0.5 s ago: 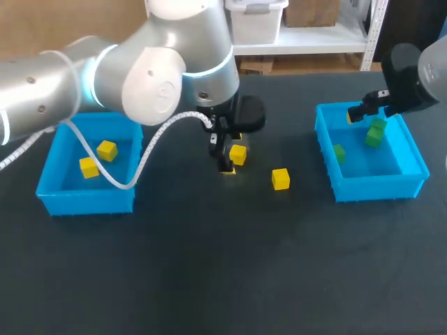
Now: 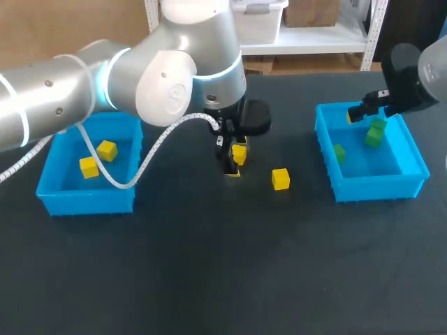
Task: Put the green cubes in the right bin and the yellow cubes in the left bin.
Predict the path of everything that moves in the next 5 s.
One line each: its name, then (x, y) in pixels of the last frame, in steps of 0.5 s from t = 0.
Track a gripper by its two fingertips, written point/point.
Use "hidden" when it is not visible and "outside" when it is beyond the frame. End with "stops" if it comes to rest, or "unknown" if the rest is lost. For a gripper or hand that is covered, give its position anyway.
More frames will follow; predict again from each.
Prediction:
yellow cube: (238, 154) (235, 146) (232, 138) (190, 123) (137, 105) (92, 138) (80, 155) stops
robot's left gripper: (241, 143)/(235, 174) (237, 145)/(234, 164) (231, 142)/(231, 153) (195, 112)/(200, 122) (127, 104)/(137, 112) (80, 129)/(94, 138) (99, 118)/(126, 141) (162, 120)/(179, 149) (202, 131)/(214, 162) (239, 140)/(251, 172) (268, 153)/(278, 186)

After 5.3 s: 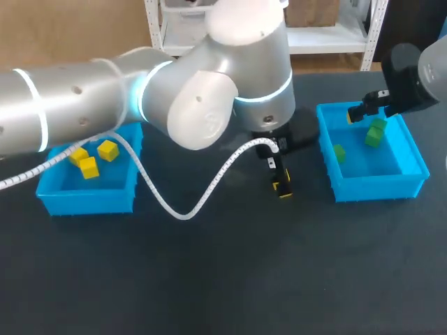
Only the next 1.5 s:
yellow cube: (281, 179) (275, 170) (270, 160) (265, 150)
robot's left gripper: (274, 160)/(283, 193) (272, 163)/(279, 195) (278, 170)/(281, 186) (263, 146)/(267, 157)

